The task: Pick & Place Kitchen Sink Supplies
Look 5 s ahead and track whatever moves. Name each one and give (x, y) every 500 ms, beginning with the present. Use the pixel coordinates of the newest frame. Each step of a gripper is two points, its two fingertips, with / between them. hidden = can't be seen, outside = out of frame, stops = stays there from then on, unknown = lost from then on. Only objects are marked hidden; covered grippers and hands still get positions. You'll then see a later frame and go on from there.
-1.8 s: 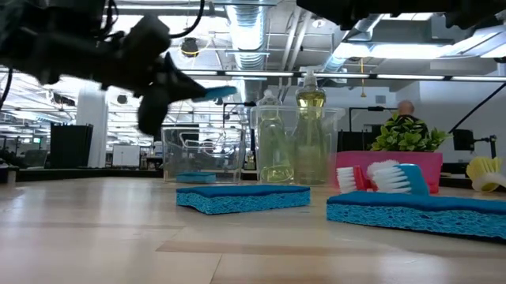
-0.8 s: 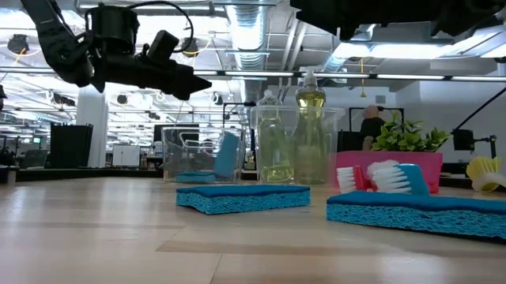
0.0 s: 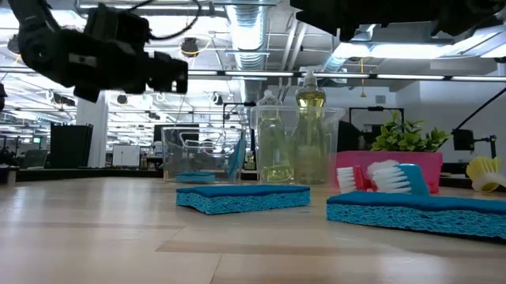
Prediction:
blue sponge: (243, 198) (243, 198) (243, 198) (245, 197) (250, 192) (230, 189) (231, 189) (235, 187) (242, 167) (240, 119) (221, 80)
left gripper: (179, 92)/(185, 67) (201, 108)/(203, 88) (224, 121)/(218, 103) (231, 177)/(242, 158) (233, 176)/(244, 173) (208, 135)/(217, 130) (203, 157)/(222, 149) (220, 189)/(237, 178) (236, 157)/(241, 151) (237, 109)/(241, 102) (221, 75)/(225, 69)
right gripper: (296, 16)/(290, 2) (296, 15)/(293, 2) (296, 8)/(300, 4) (296, 8)/(300, 4) (296, 8)/(300, 4) (296, 7)/(300, 3) (296, 6)/(300, 2) (296, 6)/(301, 2) (299, 3)/(304, 0) (306, 0)/(313, 0) (300, 1)/(306, 0)

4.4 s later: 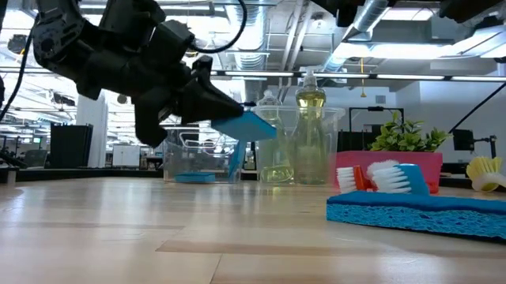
blue sponge: (236, 157) (236, 157) (236, 157) (235, 159) (216, 166) (207, 170) stops
blue sponge: (244, 127) (224, 88) (207, 91) (204, 154) (205, 172) stops
left gripper: (240, 116)/(244, 109) (224, 82)/(228, 76) (202, 86)/(214, 79) (185, 106)/(219, 91) (190, 93)/(228, 64) (197, 88)/(235, 53) (202, 93)/(240, 58) (207, 98)/(245, 63) (196, 96)/(233, 61) (177, 90)/(208, 52) (167, 68)/(183, 32)
right gripper: (307, 0)/(315, 0) (302, 1)/(307, 0) (295, 7)/(300, 4) (293, 7)/(298, 4) (298, 9)/(300, 2) (300, 9)/(301, 1) (299, 7)/(301, 0) (298, 6)/(302, 0) (290, 5)/(295, 0) (278, 10)/(284, 4) (274, 16)/(280, 10)

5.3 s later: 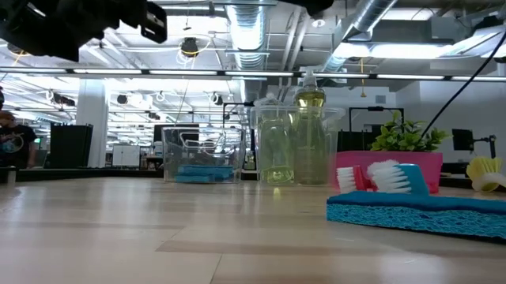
left gripper: (161, 42)/(165, 14) (159, 40)/(164, 11) (159, 37)/(163, 9) (159, 32)/(162, 6) stops
right gripper: (273, 0)/(281, 0) (261, 6)/(267, 2) (259, 3)/(266, 1) outside outside outside outside outside outside outside outside

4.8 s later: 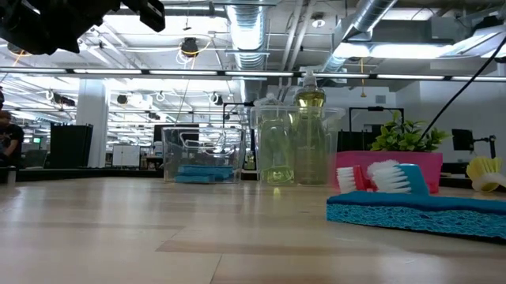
left gripper: (160, 31)/(163, 6) (160, 31)/(163, 6) (160, 31)/(163, 6) (160, 31)/(163, 6) (160, 30)/(163, 5) (160, 28)/(162, 3) (160, 27)/(161, 2) outside outside (138, 51)/(171, 6) (138, 51)/(172, 6)
right gripper: outside outside outside outside outside outside outside outside outside (315, 78)/(318, 59) (338, 152)/(323, 157)

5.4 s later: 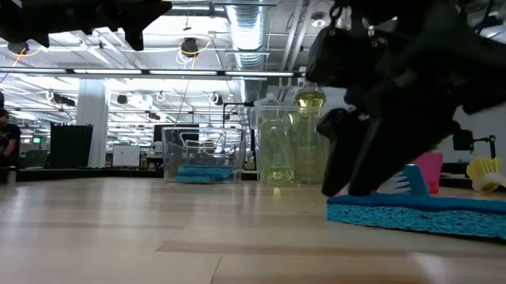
blue sponge: (419, 215) (419, 210) (419, 205) (303, 160) (215, 80) (218, 105) (220, 131) (221, 150) (220, 161) (219, 165) (219, 165)
right gripper: (357, 194)/(328, 194) (356, 196)/(341, 195) (356, 197)/(352, 196) (269, 118)/(262, 114) (213, 45)/(205, 40) (217, 58)/(206, 46) (221, 70)/(207, 53) (224, 78)/(207, 57) outside outside (428, 67)/(422, 63)

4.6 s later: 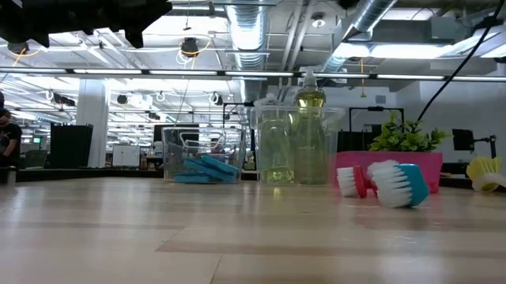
yellow dish brush: (488, 176) (488, 176) (488, 176) (488, 176) (488, 176) (488, 176) (483, 177) (474, 180) (474, 179) (469, 164) (453, 129)
right gripper: outside (428, 67)/(422, 63) (450, 101)/(444, 96) (501, 129)/(489, 128) (504, 137)/(503, 136) outside outside outside outside outside outside

